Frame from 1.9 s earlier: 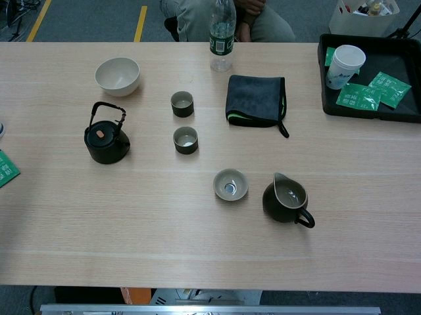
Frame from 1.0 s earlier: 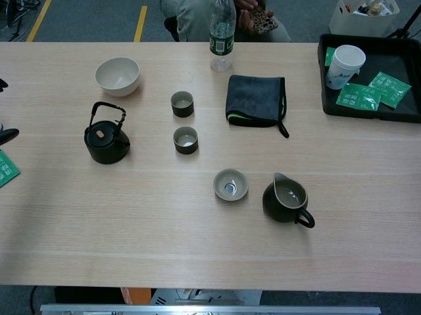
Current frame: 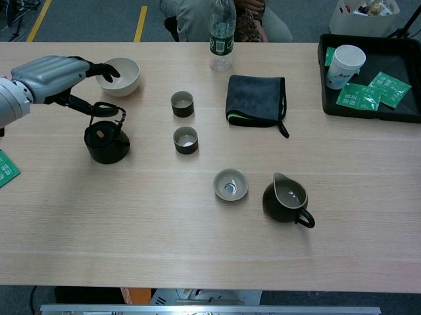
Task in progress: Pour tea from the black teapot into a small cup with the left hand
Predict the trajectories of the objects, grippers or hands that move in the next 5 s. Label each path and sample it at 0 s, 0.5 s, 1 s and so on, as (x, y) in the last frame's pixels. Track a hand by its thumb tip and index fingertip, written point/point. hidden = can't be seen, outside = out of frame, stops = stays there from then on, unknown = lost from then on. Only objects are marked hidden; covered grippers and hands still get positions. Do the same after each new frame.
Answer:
black teapot: (107, 137) (107, 137) (106, 138) (106, 138) (106, 138) (106, 139) (107, 140) (108, 142) (110, 144) (112, 147) (112, 149)
left robot hand: (118, 112)/(119, 76) (137, 122)/(131, 100) (139, 123)/(123, 113) (139, 124)/(119, 117) (138, 127)/(114, 121) (137, 131)/(113, 124) (140, 135)/(115, 126) (141, 139)/(116, 128) (143, 142)/(117, 130) (145, 147)/(119, 133) (139, 147)/(114, 131)

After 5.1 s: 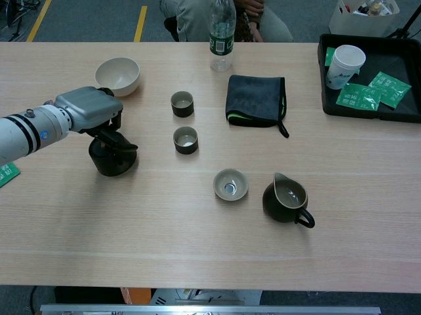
black teapot: (112, 149) (100, 141) (94, 125) (84, 116) (87, 119) (91, 120) (85, 109) (88, 102) (100, 97) (111, 97) (101, 103)
left robot hand: (137, 147)/(112, 130) (129, 138)/(101, 121) (120, 118)/(94, 103) (90, 116)/(84, 95) (93, 121)/(85, 100) (97, 118)/(88, 99) (86, 107)/(83, 87) (79, 98)/(83, 77) (89, 93)/(91, 73) (103, 94)/(99, 74) (131, 68)/(104, 75)

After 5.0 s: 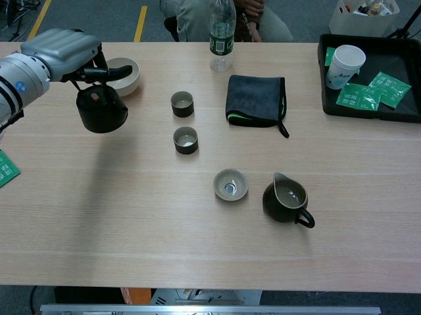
black teapot: (101, 103) (99, 100) (106, 99) (117, 102) (130, 104) (138, 108) (147, 107) (150, 106) (153, 105) stops
left robot hand: (131, 68)/(104, 75) (126, 67)/(99, 70) (124, 73)/(105, 70) (135, 81)/(120, 75) (151, 91)/(138, 83) (161, 97)/(150, 88) (170, 99)/(161, 91) (174, 100)/(166, 92) (178, 102)/(171, 93) (180, 104)/(174, 96) (180, 102)/(175, 94)

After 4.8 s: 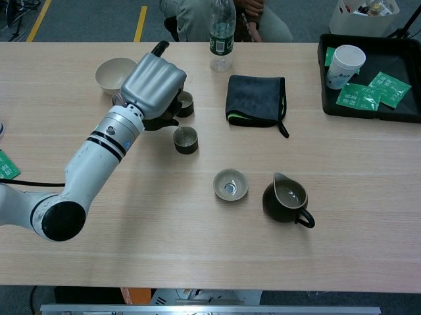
black teapot: (156, 105) (154, 100) (152, 103) (151, 108) (136, 102) (110, 110) (100, 126) (99, 133) stops
left robot hand: (181, 104)/(175, 95) (179, 100)/(174, 94) (178, 102)/(171, 94) (175, 100)/(165, 91) (155, 88)/(142, 82) (126, 92)/(111, 89) (111, 106)/(97, 103) (108, 114)/(94, 111) (108, 110)/(97, 106) (106, 99)/(102, 87) (72, 97)/(69, 52)

